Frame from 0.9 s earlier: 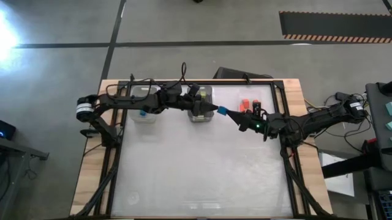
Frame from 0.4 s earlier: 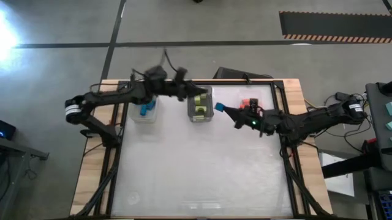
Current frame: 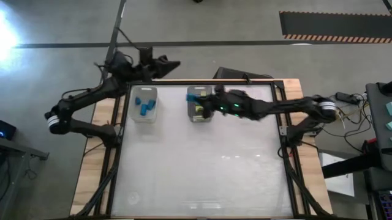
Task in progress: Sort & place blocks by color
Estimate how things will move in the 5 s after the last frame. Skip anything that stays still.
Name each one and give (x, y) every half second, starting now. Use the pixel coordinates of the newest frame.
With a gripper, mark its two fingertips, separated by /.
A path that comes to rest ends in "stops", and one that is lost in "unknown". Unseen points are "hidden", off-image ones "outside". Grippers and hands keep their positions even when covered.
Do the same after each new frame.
blue block: (191, 98) (160, 96) (149, 105) (148, 112) stops
robot's left gripper: (181, 64)/(181, 64) (169, 59)/(169, 59) (162, 58)/(162, 58) (162, 59)/(162, 59) (143, 94)/(143, 94) (139, 110)/(139, 110) (150, 116)/(150, 116) (152, 123)/(152, 123) (152, 127)/(152, 127) stops
robot's right gripper: (196, 98)/(196, 98) (165, 95)/(165, 95) (154, 100)/(154, 100) (152, 101)/(154, 99) (154, 106)/(155, 104) (185, 116)/(185, 115) (218, 109)/(218, 108) (240, 110)/(240, 110) (254, 110)/(254, 109) (247, 119)/(247, 118) (246, 119)/(247, 119)

